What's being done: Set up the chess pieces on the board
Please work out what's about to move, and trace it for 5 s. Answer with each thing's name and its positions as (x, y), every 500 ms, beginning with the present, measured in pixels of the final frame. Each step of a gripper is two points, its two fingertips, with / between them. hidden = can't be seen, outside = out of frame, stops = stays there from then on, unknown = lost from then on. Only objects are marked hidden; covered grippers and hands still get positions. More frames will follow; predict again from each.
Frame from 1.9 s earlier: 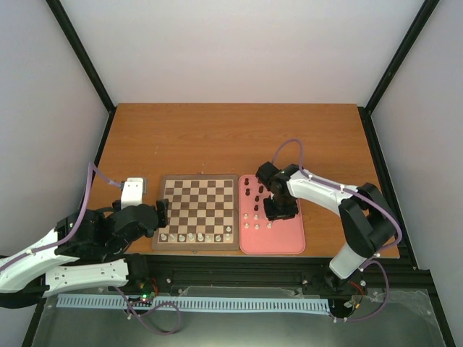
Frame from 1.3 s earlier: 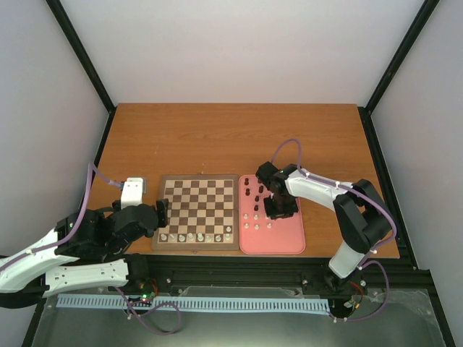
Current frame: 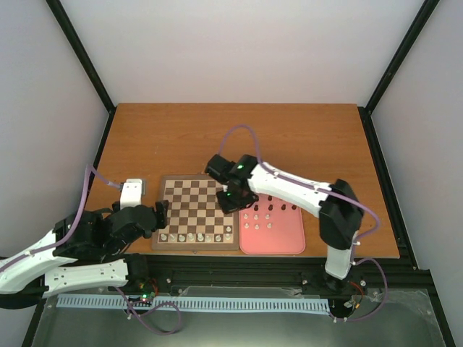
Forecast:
robot's right gripper: (231, 210)/(231, 210) (218, 225)/(219, 225) (220, 229)/(220, 229) (220, 231)/(221, 231) (213, 227)/(219, 224) (234, 215)/(244, 213) (265, 227)/(274, 225) (267, 225)/(274, 224) (269, 225)/(271, 225) (265, 214)/(265, 214) (213, 215)/(214, 215)

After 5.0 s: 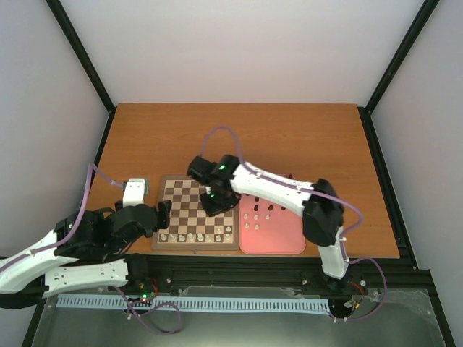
robot's left gripper: (142, 200)/(174, 202) (138, 200)/(169, 201) (138, 200)/(169, 201) (138, 200)/(169, 201) (138, 200)/(169, 201) (141, 200)/(172, 201) (146, 199)/(177, 202) (146, 199)/(177, 202) (146, 199)/(178, 202) (146, 199)/(177, 202) (131, 200)/(161, 199)
robot's right gripper: (215, 213)/(216, 213) (208, 225)/(208, 225) (211, 229)/(211, 228) (209, 230)/(212, 229) (199, 223)/(207, 220) (251, 212)/(261, 210) (263, 218)/(272, 217) (265, 217)/(272, 216) (268, 218)/(269, 217) (256, 200)/(257, 200) (200, 216)/(201, 216)

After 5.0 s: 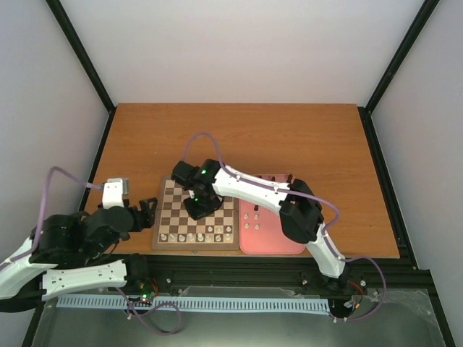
robot's left gripper: (129, 200)/(160, 199) (124, 201)/(154, 200) (124, 202)/(154, 200) (125, 202)/(155, 201) (126, 202)/(157, 200) (134, 201)/(165, 201) (139, 200)/(170, 201) (139, 200)/(170, 201) (139, 201)/(170, 201) (133, 199)/(164, 199) (120, 197)/(150, 196)
robot's right gripper: (199, 218)/(200, 217) (200, 228)/(201, 227) (202, 230)/(202, 229) (199, 229)/(204, 227) (198, 210)/(205, 207) (250, 218)/(258, 215) (251, 216)/(259, 214) (254, 217)/(259, 216) (259, 216)/(259, 216) (216, 199)/(217, 199) (189, 221)/(190, 221)

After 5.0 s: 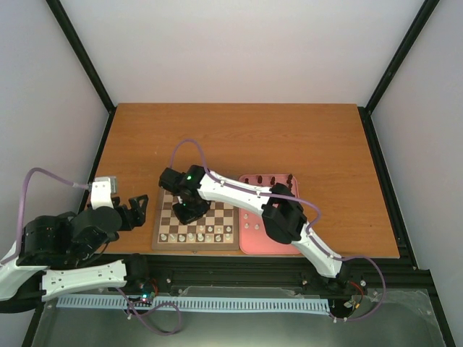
robot's left gripper: (120, 197)/(150, 196) (122, 199)/(152, 198) (122, 199)/(153, 198) (123, 199)/(154, 198) (126, 199)/(157, 198) (136, 198)/(167, 199) (144, 197)/(175, 199) (144, 198)/(175, 199) (144, 198)/(175, 199) (143, 198)/(174, 200) (135, 196)/(167, 197)
robot's right gripper: (190, 222)/(190, 222) (191, 225)/(192, 225) (192, 229)/(192, 229) (189, 230)/(195, 227) (182, 212)/(191, 208) (246, 211)/(256, 208) (256, 226)/(265, 223) (254, 227)/(262, 225) (256, 228)/(261, 227) (260, 225)/(260, 225) (221, 202)/(222, 202)

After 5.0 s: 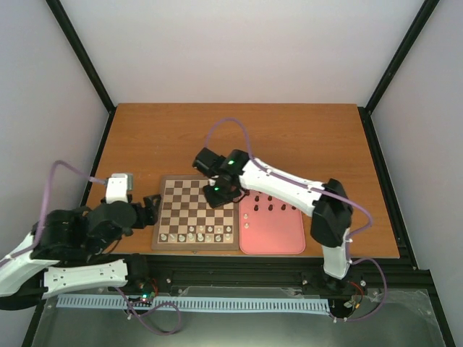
robot's left gripper: (132, 195)/(163, 195) (119, 194)/(150, 194) (120, 193)/(151, 193) (119, 194)/(150, 193) (120, 194)/(150, 194) (121, 194)/(152, 194) (129, 193)/(160, 194) (139, 193)/(171, 194) (139, 193)/(170, 194) (139, 193)/(170, 195) (116, 190)/(147, 188)
robot's right gripper: (216, 204)/(216, 203) (182, 225)/(182, 225) (182, 229)/(183, 229) (183, 230)/(184, 230) (180, 230)/(185, 227) (179, 213)/(187, 209) (239, 212)/(248, 209) (241, 218)/(250, 214) (243, 217)/(249, 215) (248, 216)/(248, 216) (212, 198)/(212, 198)

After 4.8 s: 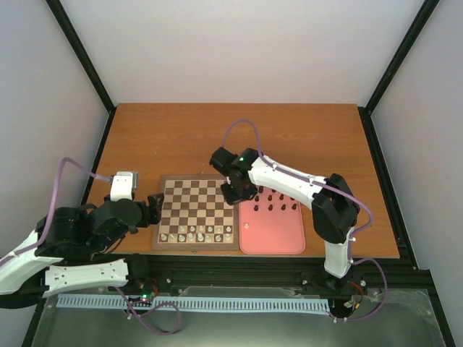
robot's left gripper: (135, 193)/(166, 195) (104, 187)/(135, 184) (115, 185)/(147, 185) (114, 186)/(145, 186) (115, 186)/(147, 187) (116, 187)/(148, 187) (120, 186)/(152, 187) (129, 187)/(161, 189) stops
robot's right gripper: (236, 201)/(237, 201) (174, 216)/(174, 216) (172, 227)/(172, 227) (173, 229)/(174, 229) (171, 230)/(176, 226) (173, 208)/(181, 203) (237, 215)/(247, 212) (245, 227)/(254, 224) (246, 226)/(252, 224) (248, 225)/(249, 225) (222, 200)/(222, 200)

